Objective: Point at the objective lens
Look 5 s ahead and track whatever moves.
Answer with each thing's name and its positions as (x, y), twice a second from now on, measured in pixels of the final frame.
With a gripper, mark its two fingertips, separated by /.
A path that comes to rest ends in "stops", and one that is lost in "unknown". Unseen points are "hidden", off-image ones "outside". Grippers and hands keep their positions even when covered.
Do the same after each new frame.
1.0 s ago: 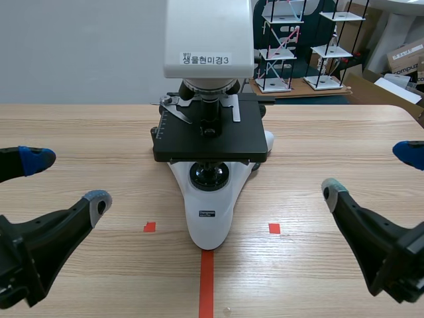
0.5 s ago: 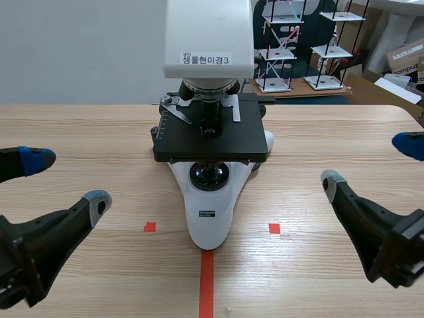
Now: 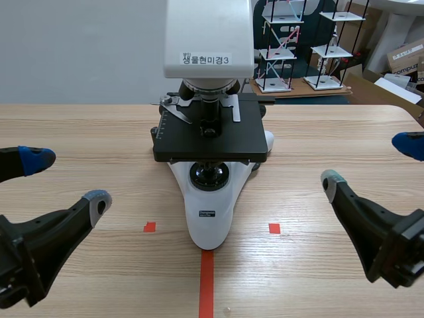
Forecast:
robot's left gripper: (49, 158)/(96, 186) (49, 158)/(96, 186) (52, 160)/(77, 175) (59, 159)/(59, 159) (128, 127)/(128, 127) (166, 110)/(166, 110) (169, 115)/(169, 115) stops

